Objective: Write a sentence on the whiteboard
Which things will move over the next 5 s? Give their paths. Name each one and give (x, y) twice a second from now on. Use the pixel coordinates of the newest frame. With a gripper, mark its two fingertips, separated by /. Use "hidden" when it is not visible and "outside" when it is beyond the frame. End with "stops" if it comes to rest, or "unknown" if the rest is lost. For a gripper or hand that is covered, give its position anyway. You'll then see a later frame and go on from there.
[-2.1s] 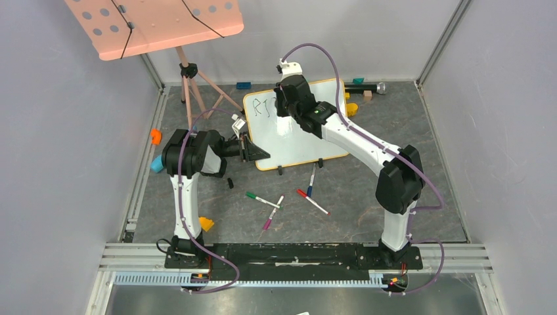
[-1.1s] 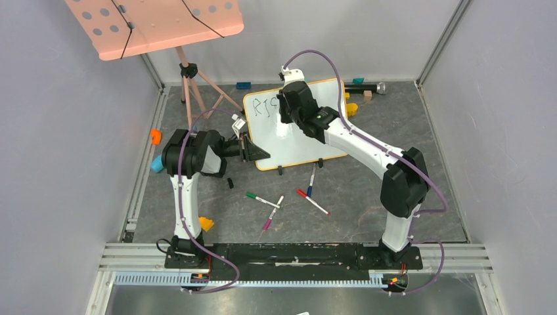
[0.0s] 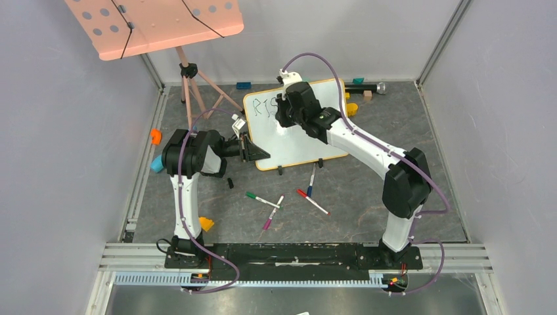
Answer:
black marker: (278, 100) (286, 93) (288, 93) (289, 93) (291, 91) (290, 87) (290, 91) (291, 97) (295, 98) (301, 99) (303, 101)
robot's right gripper: (279, 115)/(280, 114) (288, 106)/(289, 105) (290, 106)/(291, 105) (292, 107)/(293, 107) (295, 105)/(296, 105) (293, 102)/(294, 101) (290, 104)/(291, 103) (292, 113)/(294, 112) (296, 112)/(297, 112) (302, 113)/(303, 112) (304, 114)/(305, 114)

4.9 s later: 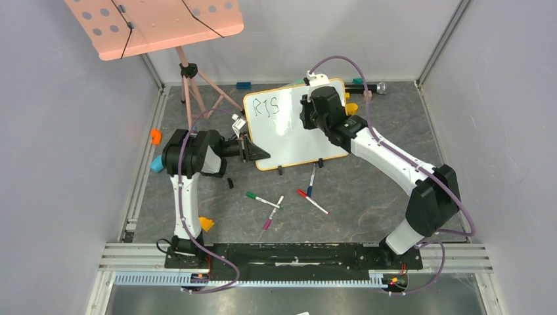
black marker: (303, 102) (301, 98) (299, 97) (298, 98) (301, 101) (301, 110) (283, 126) (268, 128) (261, 128) stops
robot's right gripper: (303, 115)/(305, 114) (302, 111)/(304, 111) (301, 110)/(303, 110) (303, 111)/(305, 110) (301, 116)/(302, 115) (303, 119)/(304, 119) (283, 135)/(285, 135) (271, 133)/(272, 133) stops

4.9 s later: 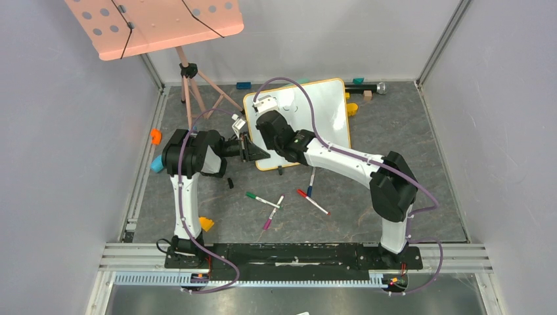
robot's right gripper: (270, 134)/(271, 134) (268, 136)/(269, 136) (270, 140)/(272, 140) (276, 145)/(278, 144) (272, 146)/(274, 145) (273, 138)/(275, 138) (276, 130)/(277, 129) (273, 131)/(275, 130) stops

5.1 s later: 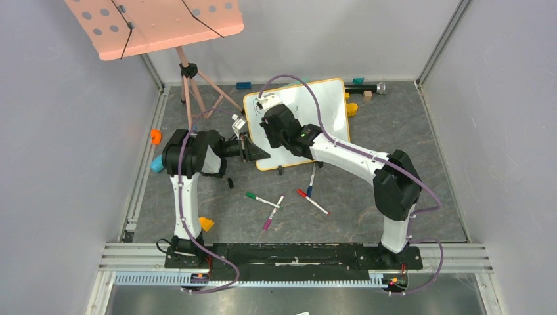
black marker: (262, 124) (262, 126) (270, 126) (274, 120) (273, 119) (273, 121) (275, 130) (275, 125) (275, 124) (275, 125) (277, 131)
robot's right gripper: (271, 135)/(273, 134) (271, 137)/(273, 137) (275, 139)/(276, 138) (280, 130)/(282, 130) (279, 129)/(281, 128) (281, 131)/(282, 131) (283, 143)/(284, 142) (282, 135)/(283, 134) (283, 134)/(284, 133) (284, 135)/(286, 134) (287, 141)/(288, 141)

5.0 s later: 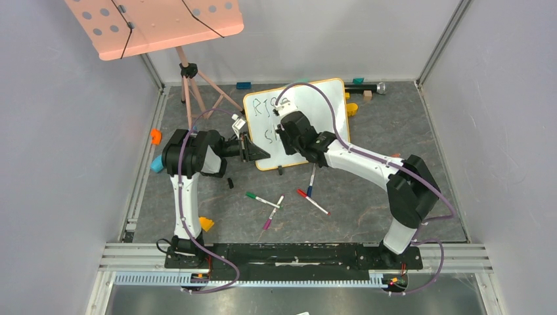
black marker: (278, 131) (284, 124) (281, 118) (280, 117) (279, 117) (279, 117) (280, 117) (281, 118) (281, 120) (282, 121) (285, 128)
robot's right gripper: (287, 142)/(288, 141) (289, 135)/(291, 135) (288, 129)/(290, 128) (288, 127)/(290, 127) (288, 128)/(289, 127) (288, 128)/(289, 127) (288, 128)/(289, 127) (289, 128)/(290, 128) (289, 129)/(290, 129) (289, 132)/(290, 131) (292, 140)/(294, 140)

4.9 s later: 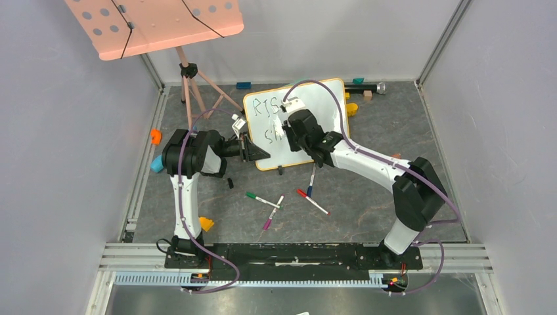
black marker: (285, 128) (287, 130) (289, 120) (288, 121) (288, 125) (289, 128) (288, 124) (289, 121) (291, 125) (294, 125) (296, 122)
robot's right gripper: (292, 138)/(293, 137) (292, 140)/(294, 140) (294, 130)/(295, 130) (295, 132)/(297, 132) (295, 133)/(297, 132) (298, 139)/(299, 139) (295, 133)/(297, 133) (298, 130)/(300, 130) (300, 135)/(302, 135) stops

